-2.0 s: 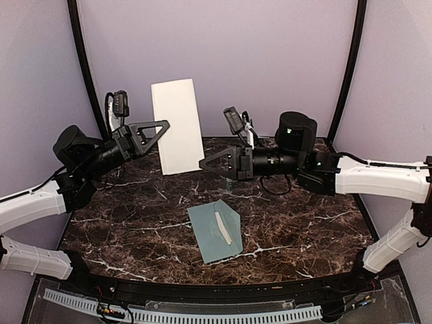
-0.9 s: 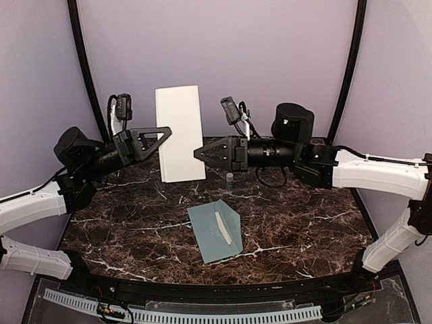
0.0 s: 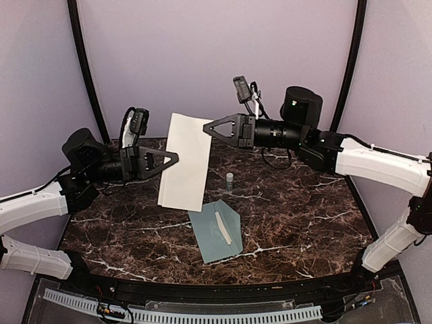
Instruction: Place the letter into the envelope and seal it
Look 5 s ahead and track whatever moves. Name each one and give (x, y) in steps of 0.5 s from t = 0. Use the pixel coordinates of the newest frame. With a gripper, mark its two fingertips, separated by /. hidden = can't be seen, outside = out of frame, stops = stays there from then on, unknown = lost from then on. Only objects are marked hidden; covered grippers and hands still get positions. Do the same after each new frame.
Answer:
folded white letter: (186, 162) (189, 171) (185, 157) (184, 144) (191, 151) (198, 166) (205, 181) (207, 187) (209, 189) (198, 135) (194, 100)
robot's left gripper: (178, 158)/(178, 158) (180, 165)/(180, 166) (173, 149)/(172, 149) (176, 140)/(176, 140) (181, 146)/(180, 145) (165, 127)/(171, 125) (179, 138)/(185, 145) (189, 160)/(190, 163) (193, 167)/(193, 167) (164, 121)/(164, 121) (159, 102)/(159, 102)
robot's right gripper: (205, 128)/(205, 128) (210, 123)/(214, 123) (224, 134)/(231, 133) (197, 148)/(203, 147) (196, 145)/(196, 145) (203, 148)/(203, 148) (210, 183)/(210, 183) (208, 187)/(208, 187) (211, 189)/(212, 188) (239, 132)/(248, 126) (222, 122)/(228, 128)

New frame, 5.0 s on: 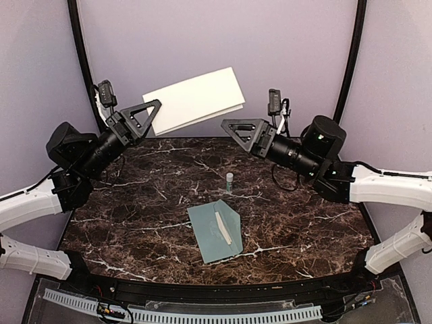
folded white letter: (194, 101) (193, 91) (194, 91) (210, 91) (228, 113) (236, 181) (237, 206) (239, 212) (240, 216) (240, 215) (238, 210)
robot's left gripper: (159, 103)/(159, 103) (156, 96)/(156, 96) (159, 99)/(159, 99) (166, 109)/(165, 105) (176, 160)/(185, 151) (185, 206)/(196, 200) (183, 229)/(193, 224) (186, 236)/(196, 231) (193, 235)/(201, 232) (196, 235)/(203, 232) (198, 233)/(205, 231)
robot's right gripper: (223, 123)/(229, 129) (211, 107)/(213, 113) (201, 96)/(202, 99) (202, 96)/(202, 96) (241, 112)/(241, 112) (243, 186)/(243, 186) (240, 204)/(240, 204) (244, 209)/(244, 209) (245, 212)/(245, 212) (247, 210)/(247, 210) (242, 204)/(242, 204)

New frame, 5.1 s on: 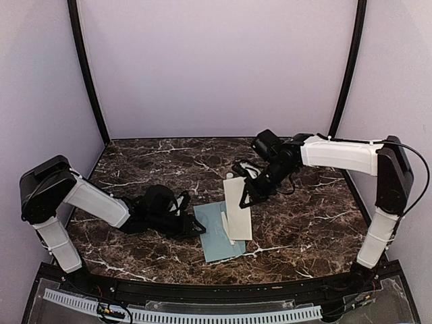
folded white letter: (238, 209) (239, 214) (240, 221) (241, 224) (241, 222) (241, 222) (242, 224) (243, 223) (243, 219) (244, 224) (244, 227)
light blue envelope: (220, 231) (221, 232) (221, 235) (221, 237) (224, 236) (225, 235) (226, 236) (227, 237) (227, 235) (226, 240) (225, 244)
robot's left gripper: (198, 233)/(205, 231) (198, 233)/(205, 231) (199, 233)/(205, 231) (202, 235)/(208, 233) (204, 237)/(209, 235) (205, 237)/(208, 235) (205, 234)/(207, 232) (202, 234)/(209, 230) (209, 220)/(218, 217) (224, 218)/(233, 217) (229, 218)/(235, 217)
robot's right gripper: (242, 206)/(242, 206) (244, 207)/(244, 207) (245, 216)/(245, 216) (247, 224)/(247, 224) (245, 219)/(245, 219) (244, 220)/(244, 220) (247, 221)/(247, 221) (248, 221)/(248, 221) (247, 215)/(247, 215) (248, 221)/(248, 221) (247, 225)/(247, 225)

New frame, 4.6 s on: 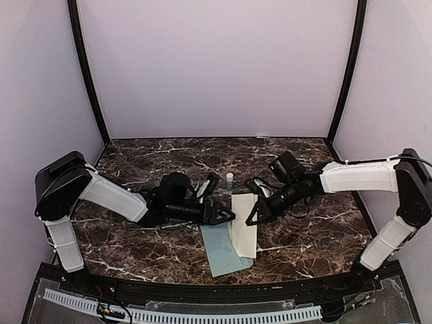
folded white letter: (244, 225) (244, 228) (243, 230) (242, 230) (242, 231) (242, 230) (241, 233) (241, 238) (241, 243) (237, 247) (233, 246)
light blue envelope: (226, 242) (224, 244) (223, 246) (220, 249) (219, 254) (218, 255) (218, 256) (218, 257) (219, 258) (216, 260) (212, 259)
robot's left gripper: (226, 218)/(234, 217) (230, 217)/(235, 216) (232, 215)/(235, 214) (233, 215)/(233, 215) (232, 215)/(232, 215) (232, 215)/(232, 215) (215, 207)/(224, 205) (183, 232)/(195, 226) (183, 248)/(194, 242) (190, 252)/(198, 248) (195, 252)/(202, 248)
robot's right gripper: (248, 223)/(248, 223) (247, 226)/(247, 226) (247, 227)/(247, 227) (247, 228)/(248, 228) (249, 228)/(253, 229) (248, 226)/(248, 226) (250, 229)/(250, 229) (248, 232)/(248, 232) (248, 239)/(248, 239) (245, 243)/(245, 243) (238, 242)/(238, 242)

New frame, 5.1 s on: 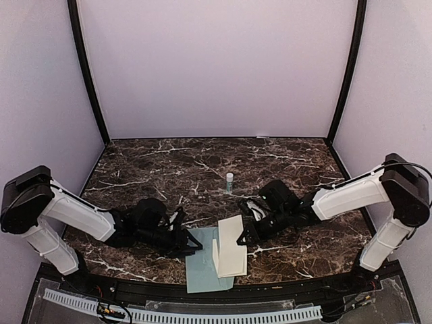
folded white letter: (232, 246) (233, 238) (232, 228) (230, 244) (231, 246) (230, 246) (228, 248) (228, 249) (228, 250) (229, 249) (234, 235)
light blue envelope: (211, 259) (211, 259) (211, 259) (211, 259) (211, 259) (210, 259) (210, 259) (211, 259) (213, 259) (217, 259) (220, 248)
robot's left gripper: (195, 252)/(202, 247) (184, 246)/(194, 240) (182, 250)/(193, 245) (182, 253)/(193, 247) (181, 258)/(191, 253) (182, 262)/(192, 257) (186, 266)/(195, 261) (190, 265)/(199, 260) (193, 266)/(198, 262) (198, 266)/(198, 266) (200, 254)/(200, 254)
robot's right gripper: (238, 243)/(238, 243) (239, 234)/(239, 234) (238, 223)/(238, 223) (235, 241)/(235, 241) (236, 242)/(236, 242) (236, 241)/(236, 241) (234, 244)/(234, 244) (233, 246)/(233, 246) (233, 246)/(233, 246) (234, 244)/(234, 244) (240, 226)/(240, 226)

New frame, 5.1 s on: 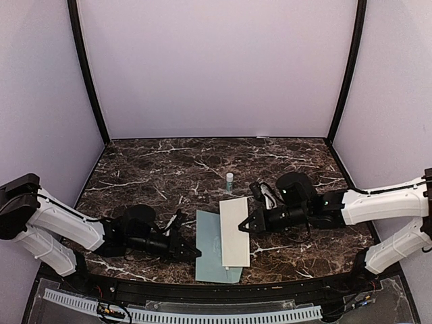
folded white letter: (235, 232) (236, 242) (237, 245) (240, 225) (245, 219) (246, 217) (245, 213) (245, 210) (245, 208) (243, 204) (242, 201)
light blue envelope: (221, 246) (220, 252) (220, 255) (217, 223) (215, 208) (216, 207) (218, 208) (221, 209) (220, 207) (217, 203) (216, 202)
robot's left gripper: (200, 254)/(200, 254) (202, 258)/(204, 257) (209, 259)/(209, 258) (205, 229)/(206, 229) (199, 215)/(199, 215) (200, 223)/(200, 223) (204, 222)/(204, 223) (207, 218)/(207, 218) (208, 218)/(208, 218) (203, 211)/(203, 211) (202, 209)/(202, 209)
robot's right gripper: (240, 228)/(240, 228) (242, 240)/(242, 240) (242, 243)/(242, 243) (248, 217)/(248, 217) (253, 212)/(253, 212) (250, 211)/(250, 211) (248, 208)/(248, 208) (247, 203)/(247, 203) (246, 205)/(247, 206) (246, 210)/(247, 211) (245, 209)/(245, 209)

